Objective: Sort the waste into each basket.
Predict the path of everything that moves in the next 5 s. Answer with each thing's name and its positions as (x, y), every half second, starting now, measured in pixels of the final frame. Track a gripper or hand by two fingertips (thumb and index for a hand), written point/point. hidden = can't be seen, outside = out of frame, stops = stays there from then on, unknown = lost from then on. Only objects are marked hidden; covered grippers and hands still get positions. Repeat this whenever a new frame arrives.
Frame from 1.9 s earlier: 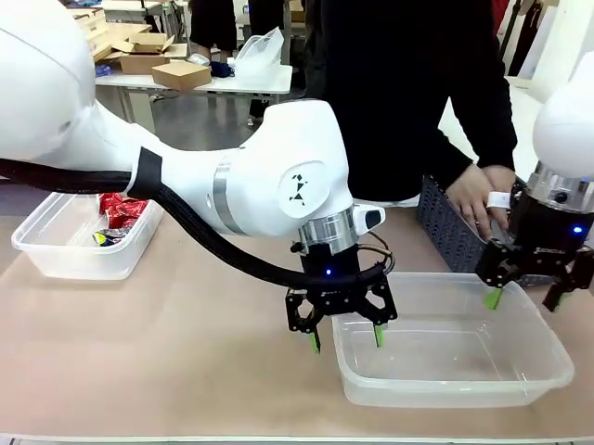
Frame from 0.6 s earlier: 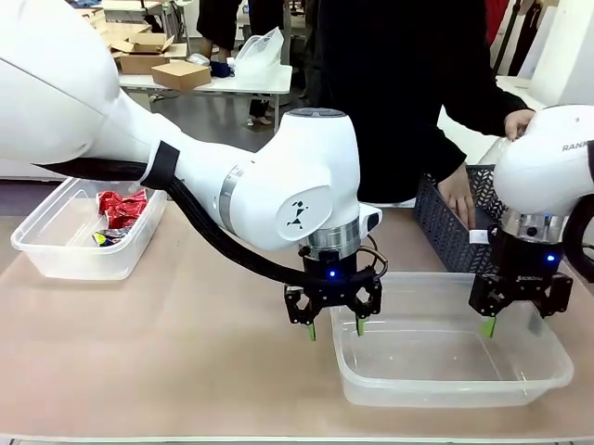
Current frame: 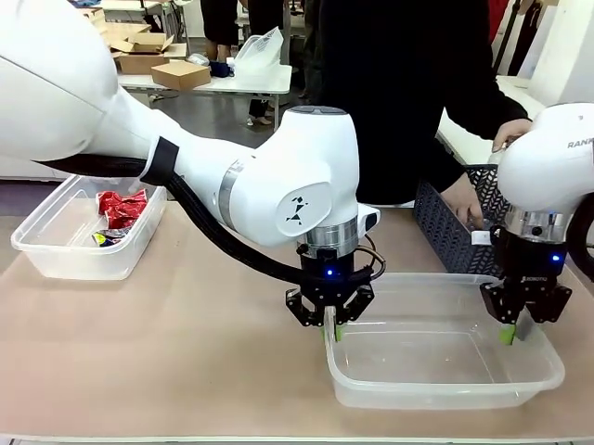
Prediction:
large clear plastic bin: (443, 341) (442, 337) (427, 278) (361, 222) (309, 215) (311, 222) (304, 219) (286, 201) (292, 199) stops
clear straight-sided bottle: (483, 234) (481, 231) (482, 230) (483, 230) (483, 230) (483, 230) (483, 230) (482, 228) (476, 222) (456, 188) (394, 132)
clear uncapped plastic bottle: (510, 161) (512, 164) hidden (512, 165) (512, 165) (512, 165) (512, 166) (509, 168) (499, 171) (504, 142) (479, 128)
plastic bottle with pink label and blue cap: hidden (494, 230) (494, 230) (494, 230) (494, 230) (494, 230) (494, 230) (494, 229) (492, 226) (486, 222) (485, 217)
hand on the left: (482, 213)/(481, 228) (487, 195)/(486, 213) (505, 207)/(501, 226) (505, 213)/(505, 234) (487, 202)/(486, 223) (489, 201)/(482, 221) (511, 218)/(508, 238) (495, 209)/(494, 228) (477, 195)/(479, 216) (473, 172)/(471, 191) (401, 125)/(394, 146)
hand on the right: (494, 150)/(520, 145) (495, 151)/(523, 147) outside (506, 146)/(548, 142) (500, 146)/(539, 145) (492, 148)/(528, 152) (491, 156)/(530, 167) (490, 160)/(531, 171) (479, 161)/(520, 178) (500, 149)/(528, 149) (495, 156)/(509, 148)
robot's left gripper: (340, 338)/(328, 338) (329, 337)/(326, 337) (321, 308)/(318, 308) (231, 228)/(228, 229) (181, 231)/(178, 232) (203, 219)/(201, 220) (198, 219)/(196, 219) (196, 193)/(194, 193) (207, 196)/(204, 196) stops
robot's right gripper: (523, 344)/(506, 344) (521, 341)/(518, 341) (539, 275)/(536, 276) (456, 195)/(453, 195) (416, 199)/(413, 199) (429, 220)/(426, 220) (417, 220)/(414, 220) (389, 202)/(386, 201) stops

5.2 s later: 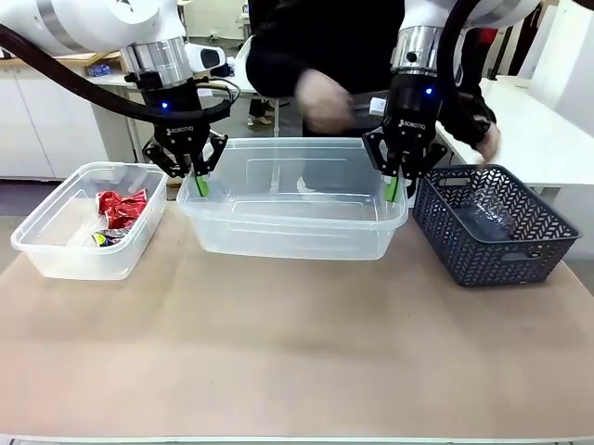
clear straight-sided bottle: (360, 110) (338, 138) (316, 166) (293, 194) (291, 206) (290, 216) stops
clear uncapped plastic bottle: (459, 132) (441, 121) (423, 111) (405, 100) (326, 148) (262, 186) (261, 187) (257, 188) stops
plastic bottle with pink label and blue cap: (486, 214) (467, 184) (448, 155) (429, 125) (429, 151) (415, 163) (344, 116) (304, 132) (307, 179) stops
hand on the left: (351, 104)/(343, 128) (364, 88)/(359, 114) (377, 73)/(375, 100) (391, 57)/(391, 85) (346, 90)/(341, 112) (309, 106)/(304, 128) (300, 58)/(318, 99) (313, 84)/(321, 122) (311, 136)/(307, 163) (274, 131)/(280, 167) (236, 127)/(259, 169)
hand on the right: (479, 167)/(490, 161) (462, 153)/(473, 150) (446, 139)/(457, 139) (429, 125)/(440, 128) (439, 167)/(452, 180) (447, 201)/(462, 222) outside outside outside (373, 122)/(370, 169) (377, 135)/(361, 180)

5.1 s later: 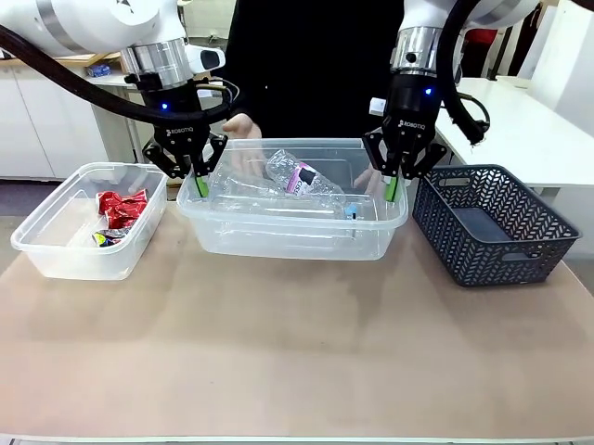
large clear plastic bin: (293, 199) (291, 163) (289, 158) (290, 159) (291, 159) (290, 159) (291, 160) (291, 165) (291, 165) (289, 170) (288, 174)
clear straight-sided bottle: (290, 216) (290, 183) (282, 176) (281, 178) (281, 177) (281, 178) (281, 179) (281, 184) (281, 184) (280, 189) (279, 193)
clear uncapped plastic bottle: (252, 188) (255, 156) (255, 148) (257, 149) (257, 147) (257, 148) (258, 149) (265, 153) (266, 152) (262, 161) (259, 168)
plastic bottle with pink label and blue cap: (307, 182) (313, 152) (313, 153) (313, 154) (313, 152) (313, 153) (314, 154) (320, 158) (320, 158) (317, 165) (314, 172)
hand on the left: (228, 127)/(257, 169) (232, 113)/(254, 145) (239, 99)/(249, 137) (242, 102)/(250, 140) (243, 102)/(251, 139) (244, 102)/(251, 140) (245, 104)/(251, 142) (244, 109)/(249, 146) (243, 110)/(247, 148) (239, 119)/(245, 155) (236, 126)/(243, 161)
hand on the right: (379, 139)/(357, 184) (379, 133)/(367, 169) (369, 133)/(353, 164) (369, 133)/(350, 164) (369, 132)/(349, 162) (369, 132)/(349, 163) (369, 132)/(349, 164) (373, 125)/(351, 168) (372, 122)/(351, 168) (367, 127)/(347, 172) (362, 131)/(344, 177)
robot's left gripper: (204, 195)/(202, 196) (208, 158)/(206, 158) (216, 152)/(214, 152) (217, 151)/(215, 152) (218, 152)/(216, 152) (218, 152)/(216, 152) (237, 146)/(198, 149) (241, 148)/(202, 150) stops
robot's right gripper: (392, 202)/(389, 202) (388, 170)/(386, 169) (375, 164)/(373, 163) (374, 163)/(372, 163) (375, 164)/(373, 164) (375, 164)/(373, 164) (391, 162)/(359, 157) (394, 159)/(354, 153) stops

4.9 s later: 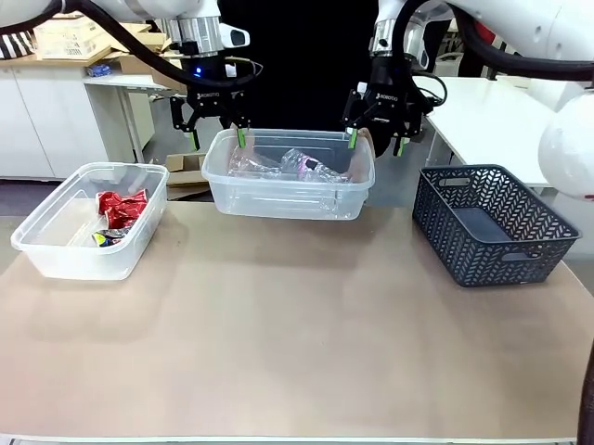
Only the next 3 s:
large clear plastic bin: (288, 174) (288, 175) (280, 152) (249, 166) (205, 215) (198, 225) (198, 225)
clear straight-sided bottle: (279, 193) (279, 195) (263, 165) (229, 168) (191, 208) (187, 219) (187, 219)
clear uncapped plastic bottle: (259, 168) (258, 171) (261, 139) (253, 148) (234, 194) (228, 203) (228, 203)
plastic bottle with pink label and blue cap: (315, 172) (312, 176) (299, 161) (264, 181) (219, 233) (213, 245) (213, 245)
hand on the left: (236, 126)/(243, 160) (235, 126)/(241, 162) (239, 111)/(233, 129) (236, 125)/(222, 133) (224, 166)/(210, 172) (228, 167)/(221, 171) (226, 183)/(217, 189)
hand on the right: (363, 131)/(344, 176) (358, 133)/(343, 178) (348, 121)/(331, 169) (337, 131)/(324, 167) (341, 162)/(333, 173) (355, 172)/(351, 183) (380, 193)/(382, 201)
robot's left gripper: (242, 148)/(200, 150) (239, 139)/(196, 143) (174, 140)/(137, 155) (162, 171)/(130, 200) (155, 156)/(129, 189) (64, 94)/(74, 154) (91, 104)/(93, 160)
robot's right gripper: (396, 158)/(353, 151) (409, 136)/(367, 124) (528, 133)/(486, 101) (507, 236)/(467, 206) (499, 219)/(470, 174) (536, 205)/(537, 137) (522, 208)/(518, 143)

